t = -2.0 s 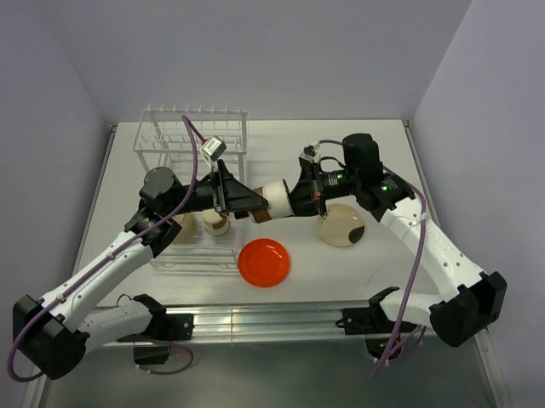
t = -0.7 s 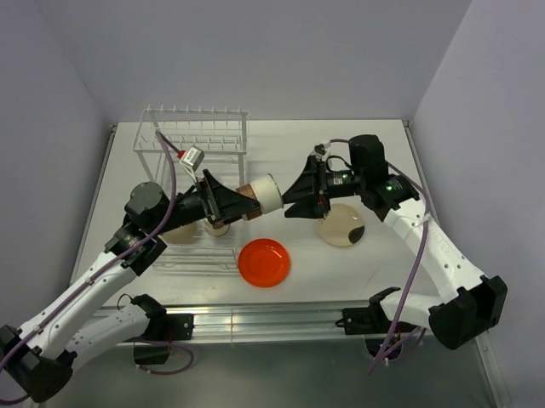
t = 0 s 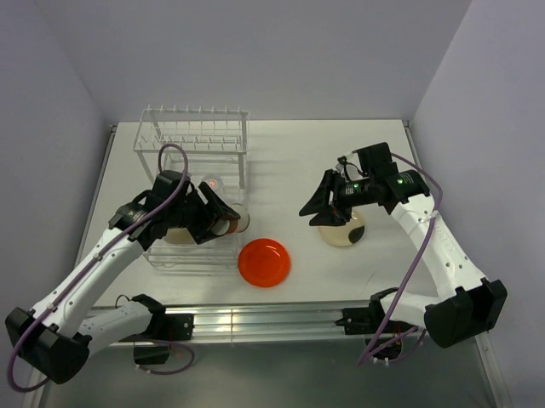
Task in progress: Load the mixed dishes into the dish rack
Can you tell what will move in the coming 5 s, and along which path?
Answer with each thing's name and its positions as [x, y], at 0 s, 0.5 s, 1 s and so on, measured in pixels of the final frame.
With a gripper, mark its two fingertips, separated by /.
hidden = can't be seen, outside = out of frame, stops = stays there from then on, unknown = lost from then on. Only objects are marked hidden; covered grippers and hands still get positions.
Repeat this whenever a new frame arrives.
white and brown cup: [232, 220] [226, 224] [217, 224] [212, 222] [209, 226] [208, 232] stops
orange plate: [264, 263] [264, 263] [264, 263] [264, 263] [264, 263] [264, 263] [264, 263] [265, 261] [268, 258] [266, 237] [264, 218]
robot's left gripper: [222, 232]/[237, 216] [216, 235]/[234, 220] [208, 234]/[226, 220] [203, 230]/[221, 216] [200, 235]/[219, 222] [199, 242]/[219, 230] [198, 244]/[224, 229] [200, 239]/[225, 221] [204, 224]/[225, 204] [221, 213]/[237, 197] [231, 203]/[246, 192]
robot's right gripper: [300, 213]/[309, 222] [301, 214]/[310, 222] [301, 214]/[310, 222] [302, 214]/[311, 222] [306, 235]/[318, 241] [291, 256]/[302, 260] [289, 263]/[299, 267] [282, 263]/[287, 266] [287, 263]/[287, 263] [298, 224]/[298, 224] [290, 224]/[290, 224]

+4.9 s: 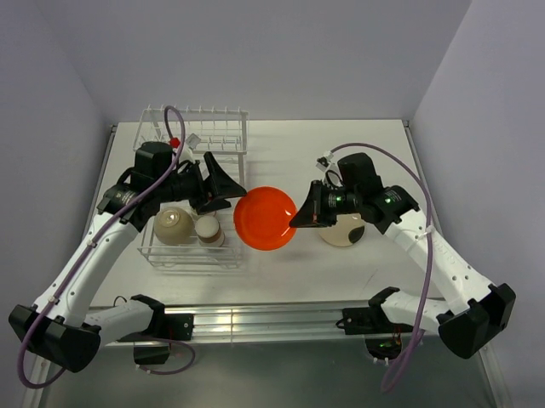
orange plate: [265, 218] [257, 216] [259, 201] [239, 165] [219, 130] [208, 108] [212, 112] stops
robot's left gripper: [230, 204]/[245, 192] [243, 205]/[254, 197] [247, 193]/[248, 192] [206, 123]/[208, 123] [184, 103]/[187, 102] [194, 100]/[196, 100] [203, 106]/[206, 106] [197, 107]/[216, 109] [192, 118]/[217, 119] [180, 128]/[204, 123] [188, 151]/[209, 144]
robot's right gripper: [291, 223]/[291, 223] [283, 222]/[283, 222] [280, 202]/[288, 206] [314, 182]/[328, 188] [322, 203]/[336, 209] [327, 211]/[341, 217] [330, 213]/[344, 220] [333, 220]/[348, 227] [341, 236]/[354, 245] [347, 238]/[358, 248] [348, 237]/[357, 246]

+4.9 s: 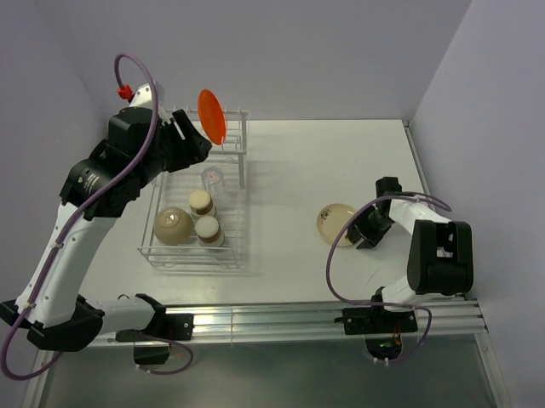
beige plate with dark patch: [341, 225] [332, 218] [320, 187] [284, 186] [274, 190] [241, 118] [170, 75] [152, 80] [173, 105] [183, 117] [185, 117]
robot's left gripper: [188, 150]/[209, 144] [197, 156]/[217, 150] [248, 178]/[264, 172] [252, 178]/[268, 174] [257, 186]/[257, 186] [226, 125]/[227, 125] [144, 74]/[145, 74] [135, 87]/[137, 87] [159, 105]/[160, 104] [169, 116]/[170, 116] [173, 118]/[181, 118]
robot's right gripper: [348, 237]/[357, 247] [348, 231]/[348, 231] [340, 199]/[340, 199] [308, 197]/[308, 197] [300, 200]/[300, 200] [303, 181]/[312, 189] [307, 198]/[316, 204] [306, 202]/[316, 208] [308, 205]/[318, 211] [309, 208]/[319, 214] [310, 210]/[319, 216]

